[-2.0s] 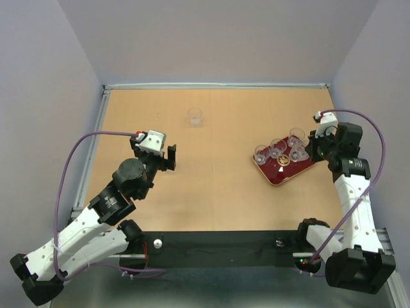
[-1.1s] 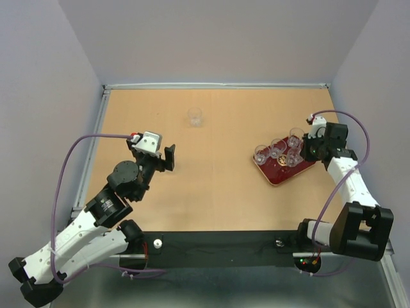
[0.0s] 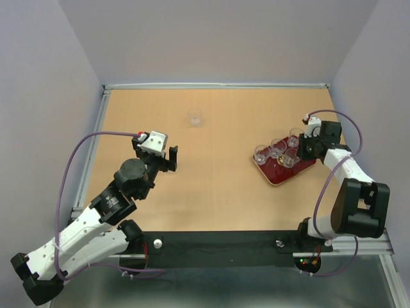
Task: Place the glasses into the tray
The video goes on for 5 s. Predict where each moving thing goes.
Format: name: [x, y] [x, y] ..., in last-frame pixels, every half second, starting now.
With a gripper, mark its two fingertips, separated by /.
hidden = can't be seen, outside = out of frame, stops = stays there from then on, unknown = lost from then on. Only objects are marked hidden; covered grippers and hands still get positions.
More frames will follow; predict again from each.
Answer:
clear glass tumbler: hidden hidden hidden [169, 164] [168, 163] [166, 163] [165, 161] [165, 161] [165, 161] [171, 157] [202, 161]
robot's left gripper: [154, 138]/[176, 146] [155, 138]/[177, 146] [155, 138]/[177, 146] [155, 138]/[174, 139] [161, 155]/[167, 151] [161, 167]/[167, 162] [158, 152]/[165, 148] [153, 159]/[162, 152] [156, 165]/[163, 160] [162, 163]/[162, 163] [195, 160]/[195, 160]
robot's right gripper: [297, 154]/[299, 154] [297, 150]/[302, 149] [299, 141]/[303, 139] [294, 139]/[298, 137] stops

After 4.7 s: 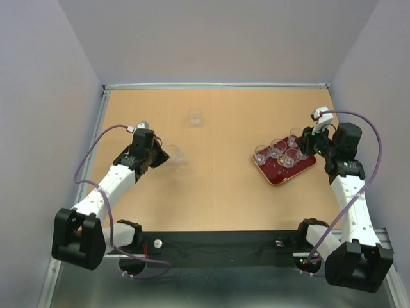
clear glass tumbler: [174, 154] [220, 165] [261, 169] [271, 166] [281, 163] stops
robot's left gripper: [168, 157]/[168, 157] [215, 167]/[215, 167] [255, 164]/[255, 164] [269, 160]/[269, 160] [276, 158]/[276, 158] [273, 159]/[273, 159] [274, 159]/[275, 161] [274, 156]/[279, 159] [273, 144]/[281, 149] [213, 132]/[232, 142] [157, 136]/[181, 142]
robot's right gripper: [295, 139]/[300, 137] [297, 138]/[301, 137] [303, 138]/[308, 137] [306, 138]/[313, 137] [308, 138]/[314, 137] [309, 138]/[315, 136] [309, 137]/[316, 136] [310, 137]/[316, 136] [308, 136]/[315, 135] [288, 146]/[296, 142] [232, 129]/[241, 120]

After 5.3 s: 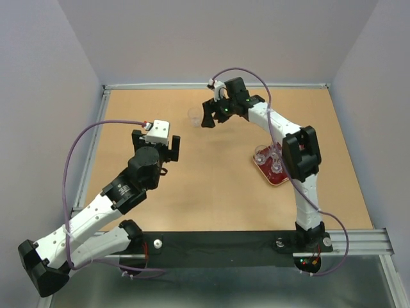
clear glass tumbler: [195, 117] [195, 117] [199, 116] [203, 121] [220, 139] [253, 172] [274, 178] [277, 177] stops
robot's left gripper: [149, 134]/[173, 138] [144, 132]/[169, 135] [144, 132]/[169, 135] [144, 132]/[168, 135] [140, 131]/[165, 134] [141, 131]/[166, 134] stops
robot's right gripper: [203, 124]/[214, 118] [199, 108]/[211, 107] [204, 112]/[207, 112] [206, 119]/[206, 119] [219, 131]/[219, 130] [257, 163]/[257, 163] [277, 171]/[277, 171] [281, 170]/[281, 170] [281, 166]/[281, 166] [280, 169]/[280, 169] [278, 172]/[285, 167]

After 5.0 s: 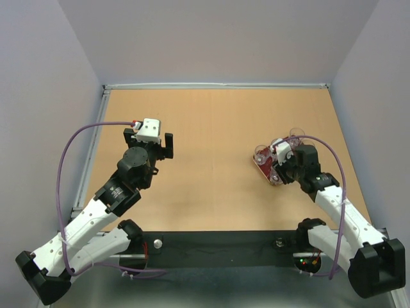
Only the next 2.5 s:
robot's left gripper: [143, 131]/[168, 135] [144, 131]/[169, 135] [144, 132]/[169, 135] [132, 131]/[158, 131] stops
robot's right gripper: [278, 172]/[285, 167] [283, 166]/[292, 160] [294, 145]/[318, 141] [319, 137]/[342, 144] [341, 130]/[362, 146] [343, 131]/[363, 147]

